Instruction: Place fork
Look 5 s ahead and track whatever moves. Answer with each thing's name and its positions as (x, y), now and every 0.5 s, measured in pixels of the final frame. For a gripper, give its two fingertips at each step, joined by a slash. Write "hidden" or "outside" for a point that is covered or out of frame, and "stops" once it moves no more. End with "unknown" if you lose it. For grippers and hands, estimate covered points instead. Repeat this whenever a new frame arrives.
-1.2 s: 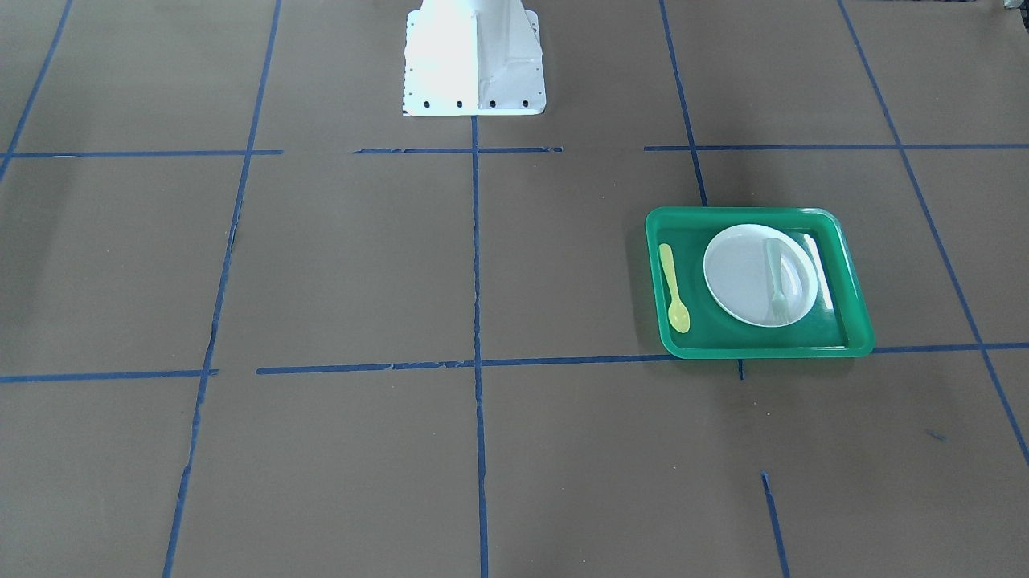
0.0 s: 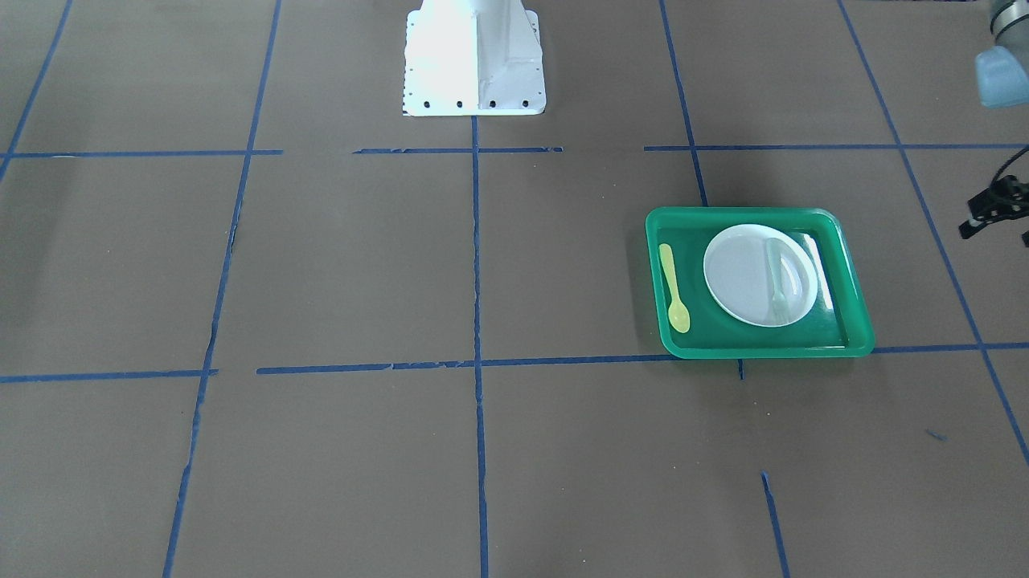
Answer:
pale translucent plastic fork: (775, 278) (775, 278) (775, 278) (775, 278) (775, 278) (775, 278) (780, 278) (787, 278) (794, 278) (806, 278) (819, 278)
robot's left gripper: (1022, 245)/(965, 235) (875, 256)/(821, 252) (812, 268)/(761, 266) (787, 277)/(738, 274) (784, 278)/(738, 275) (784, 277)/(745, 274) (776, 277)/(755, 276) (774, 276)/(764, 275) (785, 267)/(774, 266) (817, 265)/(806, 264) (833, 264)/(823, 264)

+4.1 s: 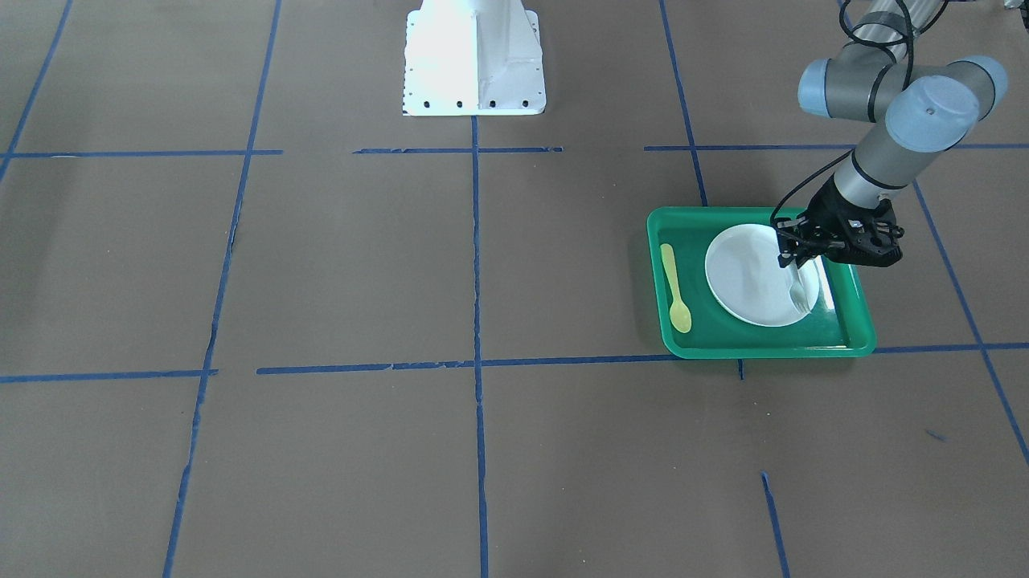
pale translucent plastic fork: (796, 278) (809, 278) (822, 278) (834, 278) (830, 279) stops
robot's left gripper: (790, 266)/(779, 265) (824, 264)/(813, 263) (833, 266)/(823, 265) (831, 268)/(821, 268) (838, 267)/(816, 267) (861, 256)/(807, 253) (928, 254)/(867, 247) outside/(995, 239) outside outside outside

